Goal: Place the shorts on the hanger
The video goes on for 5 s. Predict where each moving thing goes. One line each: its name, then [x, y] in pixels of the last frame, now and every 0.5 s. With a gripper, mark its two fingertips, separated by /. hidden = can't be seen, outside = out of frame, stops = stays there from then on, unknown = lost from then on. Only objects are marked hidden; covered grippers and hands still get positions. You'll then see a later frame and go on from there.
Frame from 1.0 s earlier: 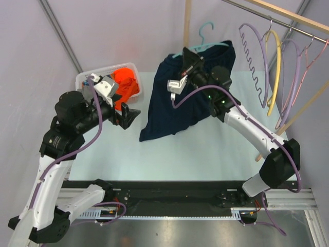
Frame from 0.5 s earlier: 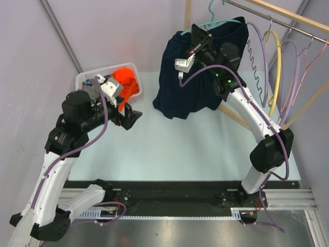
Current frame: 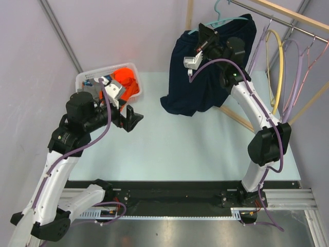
navy shorts: [208, 66] [209, 64] [211, 63] [213, 64] [209, 62] [201, 60] [198, 60] stops
teal hanger: [218, 19] [219, 15] [221, 14] [226, 16] [218, 15] [206, 12] [202, 12] stops
yellow hanger: [275, 69] [274, 69] [272, 68] [271, 68] [268, 66] [269, 68] stops
plain lilac hanger: [291, 80] [291, 80] [290, 79] [290, 79] [286, 77] [285, 75] [287, 76] [286, 77] stops
robot's left gripper: [127, 102]/[143, 115] [129, 102]/[144, 115] [130, 102]/[145, 115] [131, 101]/[146, 114] [131, 102]/[146, 114] [131, 103]/[146, 115] [131, 104]/[146, 116] [132, 105]/[146, 117] [126, 103]/[141, 110] [121, 108]/[136, 112] [111, 127]/[128, 133]
robot's right gripper: [199, 25]/[199, 25] [199, 22]/[199, 22] [202, 20]/[202, 20] [209, 25]/[209, 25] [202, 24]/[202, 24] [188, 19]/[188, 19] [186, 20]/[186, 16] [194, 22]/[194, 17] [187, 60]/[188, 45] [197, 131]/[201, 107] [219, 159]/[229, 138]

